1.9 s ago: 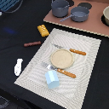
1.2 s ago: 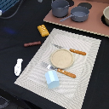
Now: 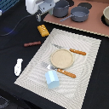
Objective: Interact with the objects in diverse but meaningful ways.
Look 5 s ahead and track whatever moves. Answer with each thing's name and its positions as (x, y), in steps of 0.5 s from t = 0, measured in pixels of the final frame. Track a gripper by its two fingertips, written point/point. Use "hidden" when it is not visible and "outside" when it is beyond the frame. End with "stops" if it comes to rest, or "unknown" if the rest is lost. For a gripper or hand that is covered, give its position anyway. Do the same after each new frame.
yellow toy bread loaf: (43, 31) (43, 31) (43, 31) (43, 31) (43, 31) (43, 31) (43, 31) (43, 31) (43, 31) (43, 31) (38, 27)
gripper: (39, 17)/(49, 11) (39, 22)/(49, 17) (37, 26)/(48, 21) (37, 27)/(48, 22) (38, 26)/(49, 22) (37, 28)/(48, 23) (36, 30)/(47, 25) (36, 32)/(46, 27) (36, 31)/(46, 27) (38, 30)/(44, 28) (32, 26)/(40, 23)

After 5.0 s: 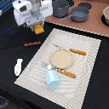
yellow toy bread loaf: (38, 27) (42, 21) (49, 21) (57, 24) (64, 31) (71, 36) (74, 39) (75, 41) stops
gripper: (32, 26)/(40, 23) (37, 21)/(45, 18) (44, 17)/(53, 14) (52, 24)/(60, 21) (58, 31)/(67, 28) (65, 36)/(73, 32) (69, 38)/(77, 35) (70, 41)/(77, 38) (70, 41)/(78, 37) (70, 35)/(81, 30) (64, 32)/(76, 27)

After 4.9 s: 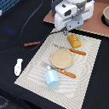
gripper: (65, 32)/(78, 27) (56, 31)/(69, 27) (45, 31)/(58, 27) (41, 32)/(53, 26) (40, 32)/(47, 23) (39, 32)/(42, 22) (36, 34)/(37, 24) (32, 38)/(33, 27) (32, 43)/(33, 33) (31, 47)/(33, 37) (31, 46)/(32, 42)

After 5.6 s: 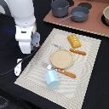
brown toy sausage: (32, 46) (32, 43) (28, 47) (26, 51) (23, 54) (22, 59) (24, 64) (26, 69) (26, 74) (26, 76) (29, 75)
gripper: (30, 45)/(31, 43) (29, 42)/(30, 40) (25, 46)/(27, 44) (22, 49)/(25, 47) (20, 51)/(23, 50) (17, 57)/(21, 56) (20, 62)/(23, 60) (23, 67)/(26, 65) (23, 71)/(26, 70) (22, 73)/(26, 72) (17, 76)/(30, 71)

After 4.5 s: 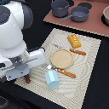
brown toy sausage: (26, 76) (29, 75) (32, 73) (35, 72) stops
white and blue toy fish: hidden hidden (18, 67) (18, 67) (18, 67) (18, 67) (17, 68) (16, 68) (21, 61) (29, 51) (37, 48)
gripper: (22, 73)/(26, 72) (17, 76)/(30, 71) (12, 72)/(30, 66) (7, 66)/(26, 60) (4, 65)/(22, 60) (3, 66)/(20, 62) (6, 67)/(20, 64) (10, 66)/(16, 65) (17, 60)/(23, 59) (26, 49)/(31, 47) (33, 46)/(38, 44)

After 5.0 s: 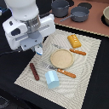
white and blue toy fish: (37, 48) (40, 49) (41, 51) (42, 52) (44, 52) stops
gripper: (33, 46)/(38, 44) (36, 47)/(41, 45) (37, 49)/(41, 47) (38, 50)/(42, 48) (37, 50)/(46, 45) (38, 48)/(50, 41) (47, 40)/(60, 33) (52, 36)/(66, 31) (56, 35)/(72, 31) (62, 36)/(77, 33) (67, 36)/(81, 34)

